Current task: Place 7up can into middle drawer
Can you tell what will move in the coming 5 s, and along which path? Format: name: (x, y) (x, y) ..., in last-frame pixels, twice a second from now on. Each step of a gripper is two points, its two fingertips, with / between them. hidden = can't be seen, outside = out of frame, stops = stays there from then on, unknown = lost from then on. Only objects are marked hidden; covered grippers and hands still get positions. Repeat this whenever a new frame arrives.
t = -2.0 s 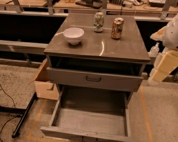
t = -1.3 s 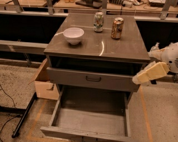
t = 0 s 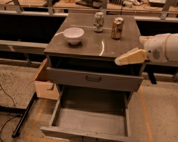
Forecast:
robot gripper: (116, 62)/(140, 38) (105, 50)/(130, 32) (93, 42)/(118, 28) (92, 42)/(117, 28) (90, 40)/(115, 27) (89, 38)/(113, 26) (88, 35)/(112, 24) (86, 33)/(109, 23) (85, 31)/(108, 21) (85, 29)/(108, 20) (85, 29)/(108, 21)

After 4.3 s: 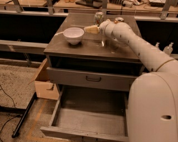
green and white 7up can: (98, 22) (98, 22) (97, 22) (97, 21) (98, 20) (99, 19) (104, 20) (105, 22) (107, 24) (105, 28) (103, 31)
robot gripper: (85, 29)/(107, 20) (85, 29)/(108, 20) (85, 27)/(104, 20) (86, 25)/(100, 19) (88, 23)/(101, 18) (90, 22)/(102, 17) (95, 23)/(107, 18) (96, 25)/(108, 20) (97, 28)/(109, 22) (94, 32)/(108, 26) (92, 36)/(106, 29)

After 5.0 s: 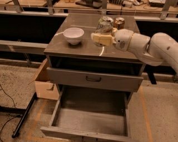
green and white 7up can: (103, 31) (96, 46) (93, 51) (92, 63) (89, 77) (83, 90) (81, 94) (82, 98) (84, 102) (84, 104) (85, 106)
robot gripper: (92, 36)/(106, 29) (85, 54)/(97, 43) (83, 60)/(95, 48) (81, 72)/(93, 59) (79, 87)/(90, 73) (74, 100)/(84, 85) (73, 104)/(83, 89) (74, 108)/(83, 92) (77, 111)/(84, 96) (78, 113)/(84, 98) (80, 113)/(84, 99)

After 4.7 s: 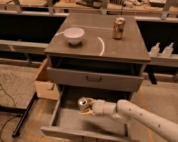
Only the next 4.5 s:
green and white 7up can: (85, 105) (85, 106) (85, 106) (84, 107) (83, 107) (82, 108) (83, 108) (85, 110) (85, 112) (85, 112)
robot gripper: (79, 113)/(84, 98) (80, 113)/(84, 99) (81, 113)/(84, 100) (80, 114)/(83, 101) (79, 114)/(83, 101) (78, 115)/(83, 102) (78, 115)/(84, 102) (79, 118)/(87, 100) (81, 121)/(92, 99) (83, 120)/(96, 99)

